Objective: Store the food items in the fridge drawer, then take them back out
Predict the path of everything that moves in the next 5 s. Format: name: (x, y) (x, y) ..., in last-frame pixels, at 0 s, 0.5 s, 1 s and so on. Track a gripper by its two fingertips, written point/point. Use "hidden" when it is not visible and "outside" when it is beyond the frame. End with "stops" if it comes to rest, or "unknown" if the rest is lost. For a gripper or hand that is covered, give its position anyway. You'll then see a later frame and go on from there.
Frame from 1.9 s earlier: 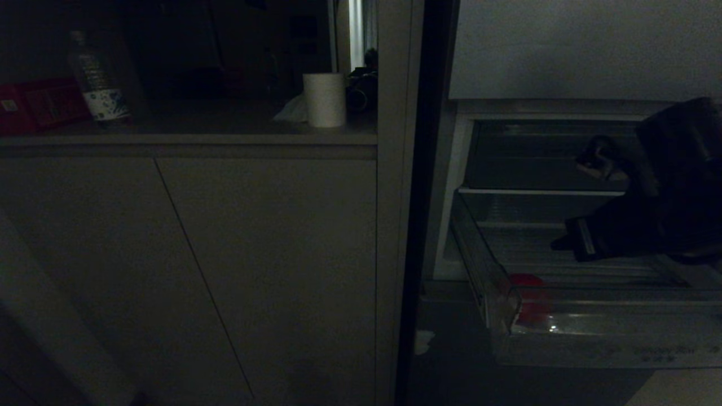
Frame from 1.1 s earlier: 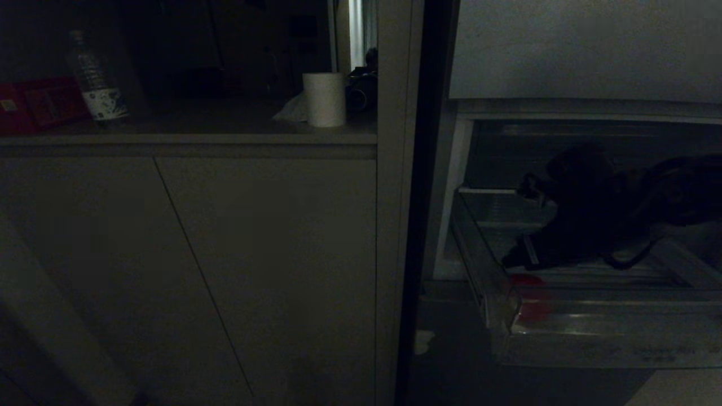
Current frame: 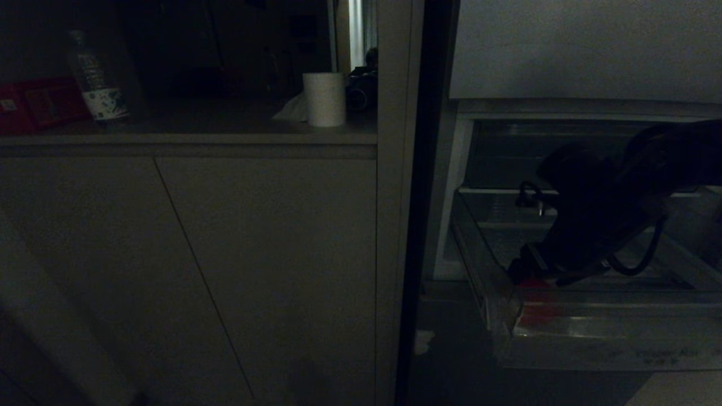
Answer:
red apple: (532, 302) (536, 303) (541, 299) (546, 283) (563, 247) (612, 195) hidden hidden hidden hidden hidden
clear plastic fridge drawer: (593, 282) (593, 282) (593, 282) (593, 282) (593, 282) (593, 282) (593, 282) (593, 282) (593, 282) (586, 280) (540, 270)
right gripper: (520, 295)/(501, 275) (532, 307)/(509, 282) (529, 302)/(512, 283) (525, 282)/(526, 271) (538, 248)/(545, 240) (584, 196)/(594, 194) outside outside outside outside outside

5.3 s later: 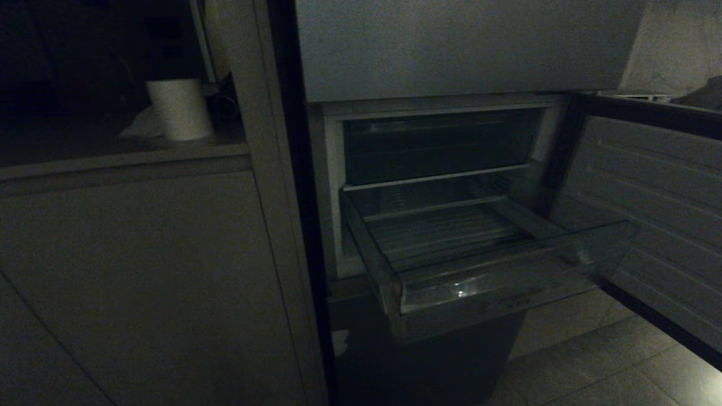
clear plastic fridge drawer: (469, 257) (397, 253) (389, 251) stops
grey fridge door: (648, 214) (614, 215) stops

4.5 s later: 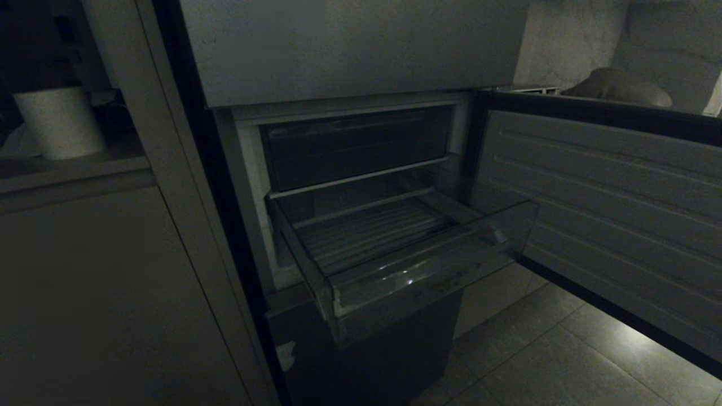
clear plastic fridge drawer: (389, 251) (389, 251) (389, 251) (389, 251) (389, 251) (389, 251) (389, 251) (389, 251) (379, 238) (364, 218) (359, 209)
right gripper: outside outside outside outside outside outside outside (566, 297)/(569, 293) (476, 261)/(479, 257) (431, 229)/(434, 226) (435, 244)/(439, 240)

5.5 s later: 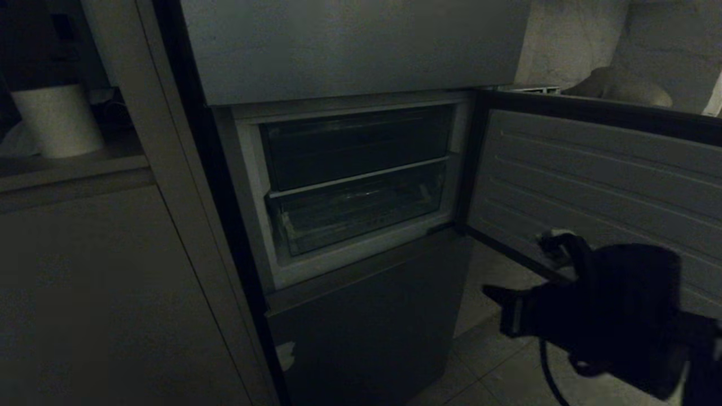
clear plastic fridge drawer: (359, 209) (359, 209) (359, 209) (359, 209) (359, 209) (359, 209) (359, 209) (359, 209) (361, 199) (364, 190) (364, 188)
grey fridge door: (608, 215) (608, 215) (608, 215) (608, 215) (608, 215) (608, 215) (608, 215) (608, 215) (605, 208) (601, 199) (600, 197)
right gripper: (482, 290)/(485, 285) (609, 379)/(612, 374) outside outside outside outside outside outside outside outside outside

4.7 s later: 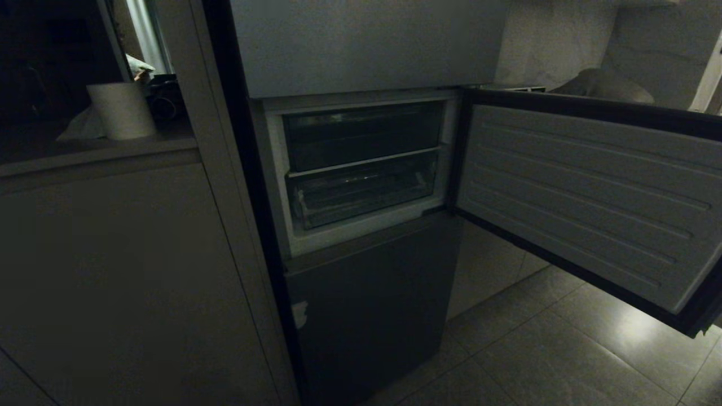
grey fridge door: (600, 197) (600, 197) (600, 197) (600, 197) (598, 207) (595, 217) (588, 227) (541, 230) (483, 229) (401, 212) (368, 176)
right gripper: outside outside outside outside outside outside outside outside (570, 155)/(574, 151) (422, 140)/(427, 137) (356, 157)/(360, 154)

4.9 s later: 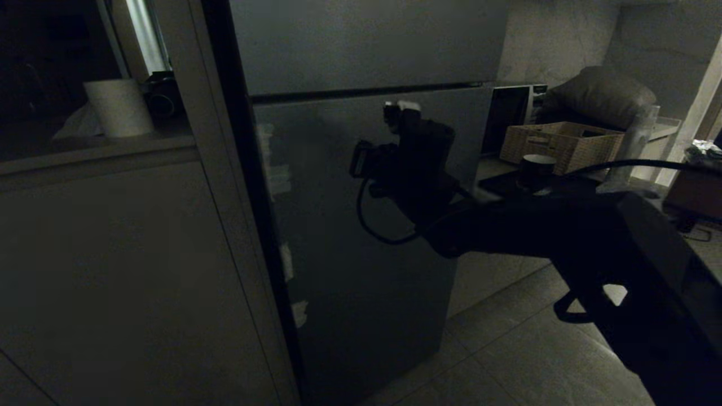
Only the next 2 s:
right gripper: (353, 157)/(358, 153) (373, 161)/(378, 158) outside outside outside

